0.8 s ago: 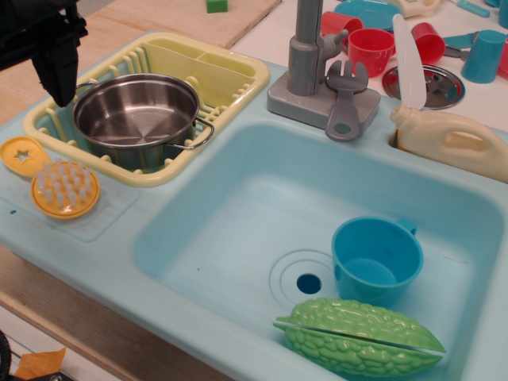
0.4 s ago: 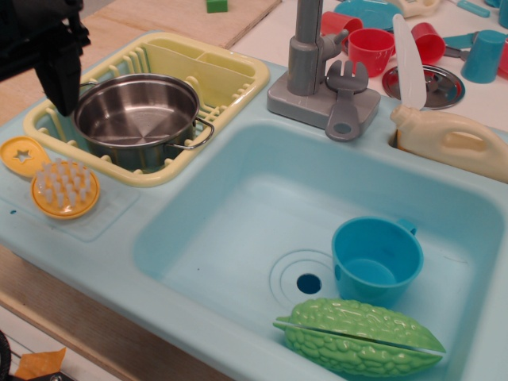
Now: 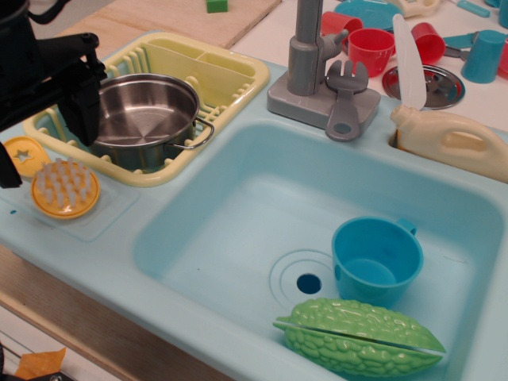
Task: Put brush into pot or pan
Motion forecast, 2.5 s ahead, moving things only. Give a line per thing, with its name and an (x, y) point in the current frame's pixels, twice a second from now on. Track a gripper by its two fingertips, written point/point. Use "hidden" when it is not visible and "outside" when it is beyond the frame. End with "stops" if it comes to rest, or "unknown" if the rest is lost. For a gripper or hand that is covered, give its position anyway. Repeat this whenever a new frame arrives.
yellow dish brush: (52, 179) (50, 181) (56, 169) (76, 137) (95, 104) (110, 78)
black gripper: (89, 144)/(11, 186) (89, 165)/(17, 208) (93, 163)/(29, 204) (102, 127)/(51, 161) (111, 92)/(73, 117) (118, 64)/(90, 83)

